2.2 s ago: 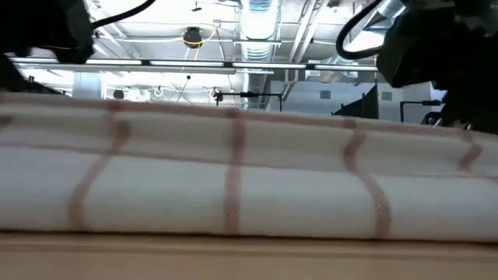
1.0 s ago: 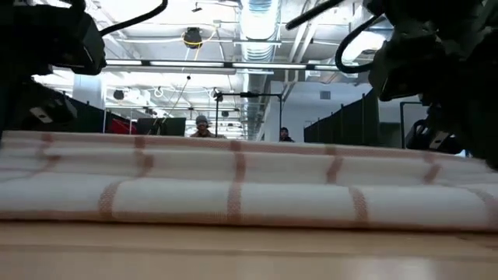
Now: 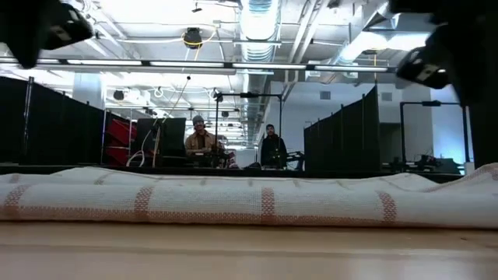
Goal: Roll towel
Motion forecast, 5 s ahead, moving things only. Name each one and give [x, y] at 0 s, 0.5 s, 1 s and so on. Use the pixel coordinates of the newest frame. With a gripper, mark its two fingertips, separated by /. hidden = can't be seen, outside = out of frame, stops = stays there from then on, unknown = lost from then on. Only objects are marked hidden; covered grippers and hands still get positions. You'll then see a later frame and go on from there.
robot's left gripper: [29, 65]/outside outside outside [49, 40]/[5, 10] outside outside [62, 52]/[28, 41] outside [50, 115]/[5, 136] [51, 151]/[7, 179] outside
robot's right gripper: [488, 97]/[460, 113] outside/[482, 201] outside/[486, 166] [466, 97]/[442, 111] outside outside [485, 32]/[447, 55] outside outside outside outside

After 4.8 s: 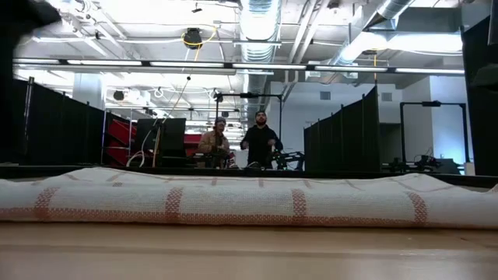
white towel with red checks: [253, 200] [250, 199] [249, 198] [249, 198] [249, 198] [249, 192] [249, 159] [249, 133] [249, 157] [249, 181] [249, 203]
robot's left gripper: [12, 150]/outside outside [28, 175]/outside [21, 190]/outside outside outside outside outside outside outside outside

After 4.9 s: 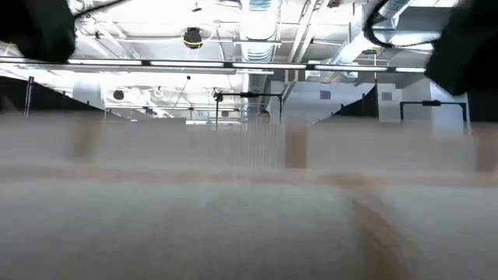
white towel with red checks: [249, 201] [249, 211] [249, 221] [249, 226] [249, 228] stops
robot's left gripper: outside outside outside outside [44, 79]/[28, 55] outside outside outside outside outside outside
robot's right gripper: outside outside outside outside outside/[492, 87] outside/[472, 22] outside outside outside outside outside

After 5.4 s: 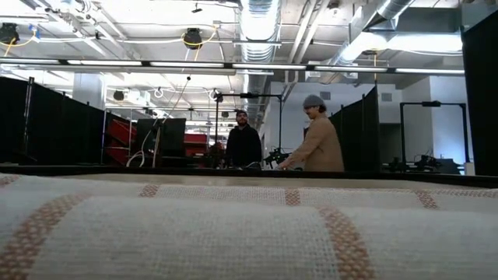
white towel with red checks: [249, 232] [249, 232] [249, 232] [249, 208] [249, 148] [249, 134] [249, 148] [252, 162] [268, 161] [279, 160] [275, 162]
robot's left gripper: outside outside outside outside outside outside outside [6, 150]/[6, 150] [74, 138]/[74, 138] [107, 153]/[107, 153] [113, 153]/[113, 153]
robot's right gripper: outside outside outside outside outside outside outside outside outside [464, 137]/[464, 137] [437, 143]/[437, 143]

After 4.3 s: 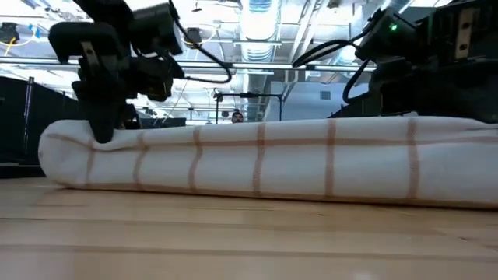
white towel with red checks: [280, 159] [276, 161] [272, 163] [275, 167] [281, 170] [292, 182] stops
robot's left gripper: [107, 144]/[107, 144] [110, 157]/[110, 157] [119, 152]/[119, 152] [126, 160]/[124, 153] [164, 146]/[166, 142] [162, 69]/[159, 57] [112, 11]/outside [124, 23]/[115, 14] [109, 66]/[99, 66] [100, 80]/[85, 79] [114, 94]/[98, 108]
robot's right gripper: [484, 138]/[484, 138] [458, 150]/[458, 150] [407, 145]/[407, 145] [396, 154]/[398, 163] [361, 151]/[366, 161] [377, 65]/[373, 82] [421, 22]/[408, 45] [390, 55]/[377, 67] [344, 102]/[346, 111] [346, 119]/[347, 136] [423, 147]/[404, 147]

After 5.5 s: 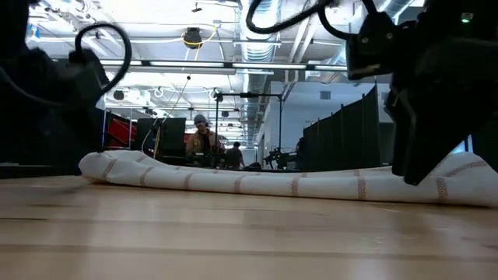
white towel with red checks: [292, 182] [294, 182] [294, 182] [294, 183] [294, 183] [258, 173] [251, 149] [263, 155] [275, 163] [287, 172] [306, 177]
robot's left gripper: [100, 149]/[81, 168] [125, 159]/[111, 177] [126, 161]/[112, 179] [128, 168]/[117, 184] [104, 182]/[104, 183] [18, 153]/[18, 153] outside [68, 139]/[68, 139] [102, 163]/[102, 163] [113, 175]/[112, 174] [145, 149]/[143, 147]
robot's right gripper: [400, 191]/[390, 181] [387, 186]/[381, 179] [424, 196]/[404, 180] [442, 230]/[422, 208] [456, 227]/[455, 227] outside outside [481, 134]/[481, 134] [423, 164]/[423, 164] [424, 180]/[425, 180] [436, 184]/[437, 185]

